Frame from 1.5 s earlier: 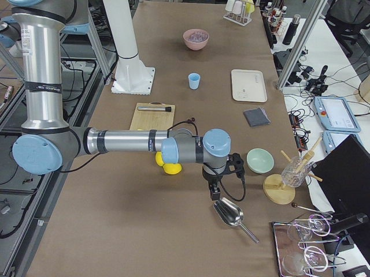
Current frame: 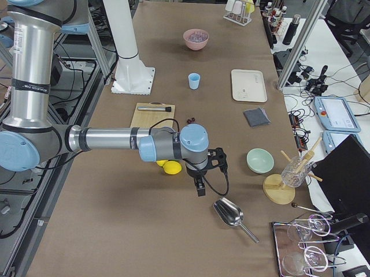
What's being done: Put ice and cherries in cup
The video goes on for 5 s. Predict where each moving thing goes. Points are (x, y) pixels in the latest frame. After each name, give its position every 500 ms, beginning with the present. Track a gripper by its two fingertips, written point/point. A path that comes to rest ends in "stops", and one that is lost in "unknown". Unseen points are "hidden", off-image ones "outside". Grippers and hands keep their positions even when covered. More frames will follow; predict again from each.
robot's left gripper: outside outside outside (204, 4)/(201, 9) (201, 18)/(201, 22) (196, 28)/(198, 32) (195, 34)/(196, 39) (193, 39)/(194, 43) stops
robot's right gripper: (197, 173)/(201, 193) (192, 175)/(197, 195) (191, 176)/(196, 196) stops

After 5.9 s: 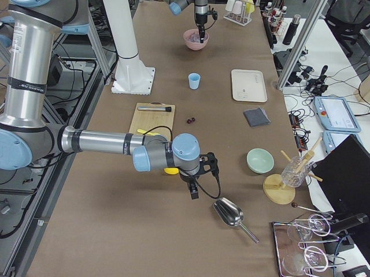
clear ice cube: (202, 42) (200, 57) (199, 71) (198, 73) hidden hidden hidden hidden hidden hidden hidden
robot's left gripper: (201, 45)/(202, 46) (201, 62)/(202, 63) (199, 70)/(199, 72) (198, 72)/(199, 73) (200, 67)/(200, 72) (201, 48)/(201, 52) (200, 33)/(198, 38) (197, 33)/(196, 38) (196, 39)/(196, 44) (194, 43)/(194, 46) (194, 43)/(194, 43)
robot's right gripper: (189, 175)/(194, 195) (189, 174)/(194, 192) (188, 174)/(194, 192) (189, 174)/(194, 192) (189, 174)/(194, 193) (190, 173)/(195, 192) (190, 172)/(196, 191) (191, 170)/(197, 188) stops

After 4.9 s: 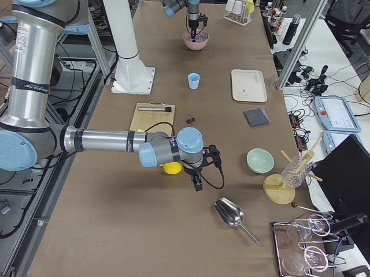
clear ice cube: (196, 41) (196, 41) (196, 41) (196, 41) (196, 43) (195, 50) (195, 57) (194, 66) (193, 72) (195, 74) hidden
robot's left gripper: (194, 44)/(194, 44) (195, 41)/(195, 42) (196, 41)/(195, 45) (196, 42)/(196, 45) (196, 42)/(196, 44) (199, 38)/(198, 39) (195, 52)/(196, 53) (193, 68)/(193, 69) (191, 72)/(192, 74) (194, 73)/(194, 75) (199, 64)/(200, 68)

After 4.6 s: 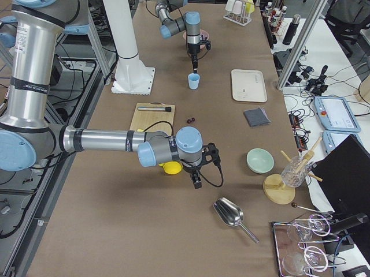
clear ice cube: hidden hidden (200, 40) (200, 40) (200, 40) (200, 40) (199, 39) (199, 38) (198, 43) (196, 54) (194, 65)
robot's left gripper: (195, 72)/(195, 75) (199, 60)/(199, 63) (201, 40)/(199, 44) (200, 33)/(198, 38) (200, 36)/(199, 40) (201, 39)/(200, 43) (201, 39)/(200, 43) (200, 40)/(200, 42) (199, 36)/(199, 38) (197, 47)/(197, 49) (193, 64)/(193, 66)

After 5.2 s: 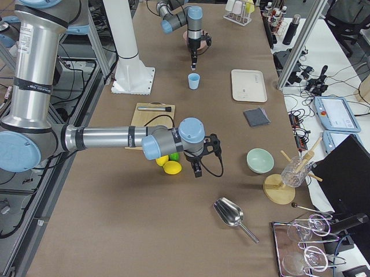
dark red cherries: hidden hidden (191, 120) (191, 120) (191, 115) (192, 111) (192, 90) (190, 76) (190, 72) (191, 71) hidden
robot's left gripper: (193, 68)/(194, 69) (195, 72)/(195, 74) (196, 70)/(197, 74) (198, 64)/(199, 69) (198, 63)/(199, 68) (198, 59)/(199, 64) (196, 47)/(196, 52) (196, 46)/(195, 51) (196, 46)/(194, 51) (196, 45)/(195, 51) (199, 42)/(198, 47)
robot's right gripper: (192, 156)/(197, 174) (197, 127)/(199, 144) (198, 111)/(199, 125) (192, 111)/(192, 122) (191, 117)/(191, 120) (191, 113)/(191, 114) (194, 84)/(194, 85) (190, 71)/(190, 71) (189, 69)/(189, 69) (193, 68)/(193, 68) (195, 67)/(195, 70)

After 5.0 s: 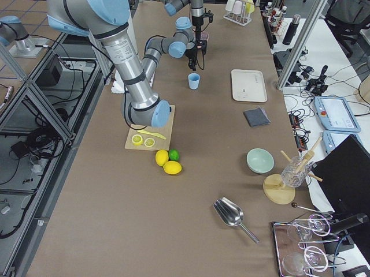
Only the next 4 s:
robot's left gripper: (200, 41)/(199, 46) (209, 28)/(207, 33) (211, 8)/(208, 13) outside/(203, 2) outside stops
robot's right gripper: (196, 66)/(195, 71) (207, 72)/(206, 83) (216, 111)/(220, 126) (213, 157)/(221, 175) (204, 173)/(210, 193) (201, 174)/(207, 194) (196, 176)/(202, 196) (194, 177)/(200, 198) (194, 178)/(199, 198)

